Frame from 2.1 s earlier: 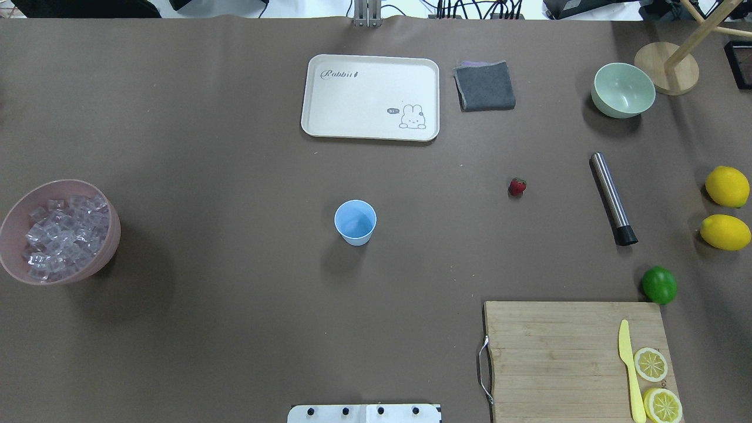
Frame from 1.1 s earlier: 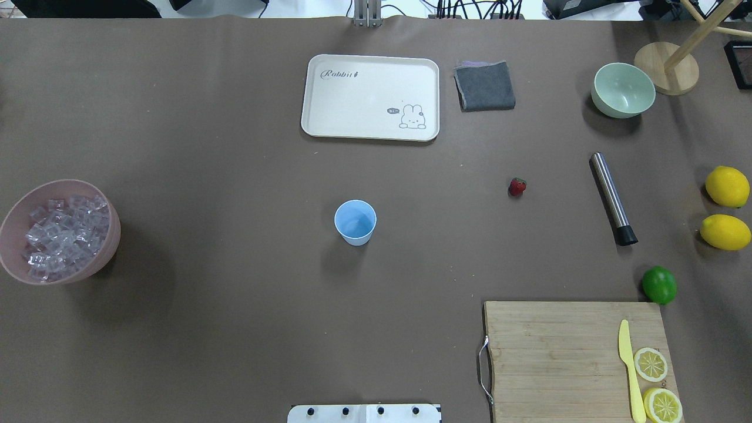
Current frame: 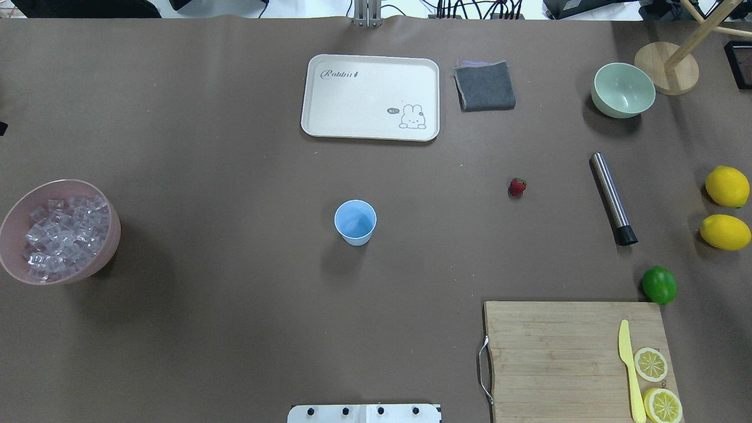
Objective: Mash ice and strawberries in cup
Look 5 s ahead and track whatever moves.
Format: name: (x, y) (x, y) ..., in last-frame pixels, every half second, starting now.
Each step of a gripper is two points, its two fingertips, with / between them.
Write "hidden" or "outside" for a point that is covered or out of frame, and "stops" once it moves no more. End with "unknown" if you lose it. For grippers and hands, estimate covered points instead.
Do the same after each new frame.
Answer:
clear ice cube: (54, 239) (54, 239) (54, 239) (54, 239) (54, 239) (54, 239) (53, 234) (52, 221) (102, 171) (172, 164) (245, 176)
robot's left gripper: outside/(2, 127) (9, 142)/(43, 167) (23, 175)/(47, 207) (49, 203)/(66, 238) (63, 214)/(76, 250) (59, 230)/(66, 250) (58, 231)/(62, 243) (56, 215)/(60, 226) (105, 159)/(110, 169) (185, 143)/(193, 151) (259, 156)/(268, 163)

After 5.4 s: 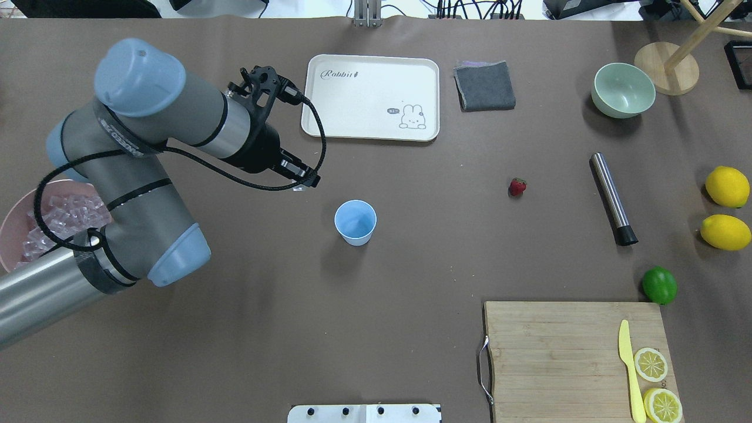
clear ice cube: (300, 184) (345, 210) (357, 217) (356, 224) (353, 230) stops
robot's left gripper: (305, 175)/(316, 182) (346, 200)/(358, 206) (361, 201)/(373, 207) (359, 198)/(374, 206) (346, 186)/(382, 204) (287, 154)/(318, 174) (211, 140)/(233, 164) (133, 146)/(148, 177) (92, 161)/(102, 195) (55, 178)/(63, 215) (63, 196)/(68, 231)

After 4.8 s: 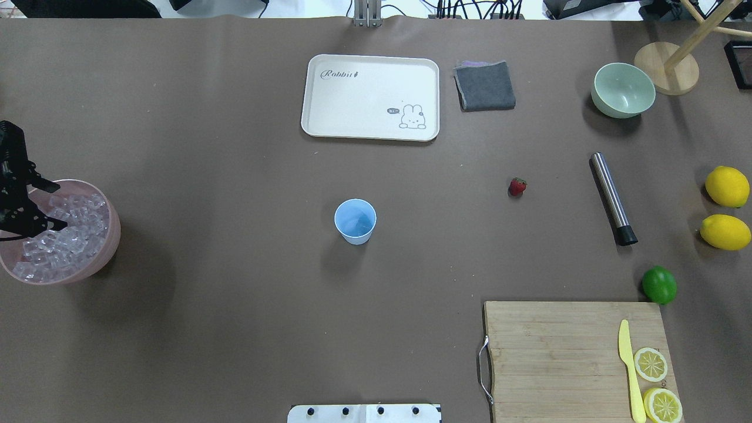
clear ice cube: (65, 234) (65, 234) (65, 234) (65, 234) (65, 234) (70, 226) (85, 207) (147, 185) (216, 170) (282, 176) (317, 187)
robot's left gripper: (58, 191)/(64, 226) (61, 207)/(65, 240) (56, 219)/(59, 248) (65, 217)/(68, 247) (64, 227)/(66, 244) (66, 227)/(68, 239) (85, 202)/(87, 214) (146, 169)/(150, 178) (212, 160)/(218, 168) (284, 169)/(293, 176) (317, 181)/(326, 187)

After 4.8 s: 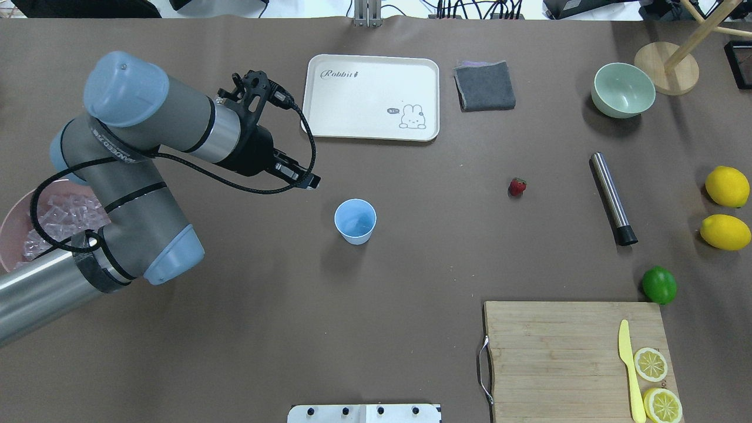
clear ice cube: (313, 183) (326, 193) (339, 203) (352, 212) (356, 216) (354, 226) stops
robot's left gripper: (308, 176)/(317, 183) (328, 191)/(338, 198) (339, 200)/(349, 207) (344, 202)/(354, 208) (350, 202)/(361, 209) (332, 192)/(365, 214) (279, 164)/(308, 186) (204, 154)/(225, 183) (136, 164)/(148, 197) (80, 173)/(87, 210) (58, 184)/(65, 219)
robot's right gripper: outside outside outside (751, 144)/outside (751, 145)/outside (750, 145)/outside (750, 147)/outside (750, 150)/outside stops

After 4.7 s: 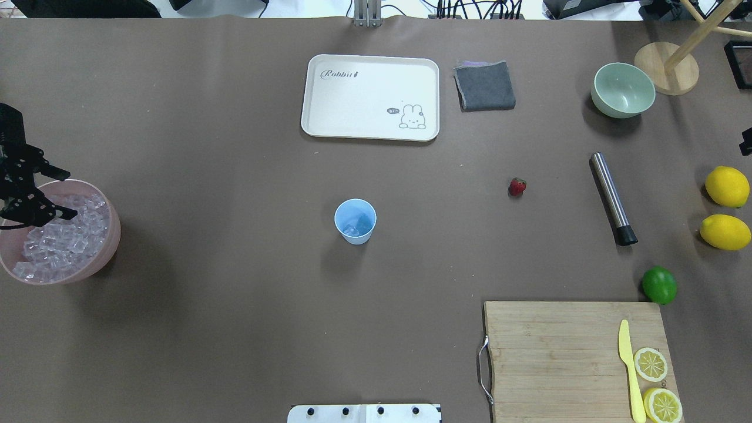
robot's left gripper: (68, 177)/(74, 213) (57, 188)/(64, 223) (67, 202)/(73, 233) (72, 210)/(77, 243) (72, 218)/(76, 249) (74, 226)/(77, 246) (75, 233)/(76, 239) (70, 229)/(70, 230) (60, 211)/(65, 235) (49, 203)/(58, 242) (49, 207)/(59, 245)
robot's right gripper: (745, 150)/outside (746, 152)/outside (747, 151)/outside (746, 150)/outside (747, 150)/outside (746, 149)/outside (742, 145)/outside (737, 142)/outside (730, 140)/outside stops

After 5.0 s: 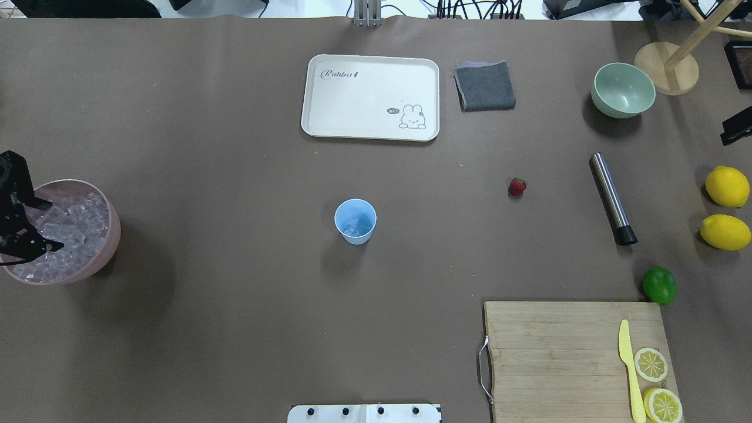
clear ice cube: (56, 234) (56, 234) (56, 234) (71, 226) (127, 203) (200, 175) (284, 176) (336, 199) (354, 209) (356, 218) (357, 223)
robot's left gripper: (48, 206)/(58, 244) (52, 218)/(59, 246) (56, 223)/(61, 242) (75, 220)/(77, 229) (129, 180)/(132, 189) (209, 152)/(214, 160) (293, 164)/(300, 170) (341, 188)/(350, 194) (353, 197)/(362, 203) (353, 201)/(362, 209) (328, 193)/(359, 218)

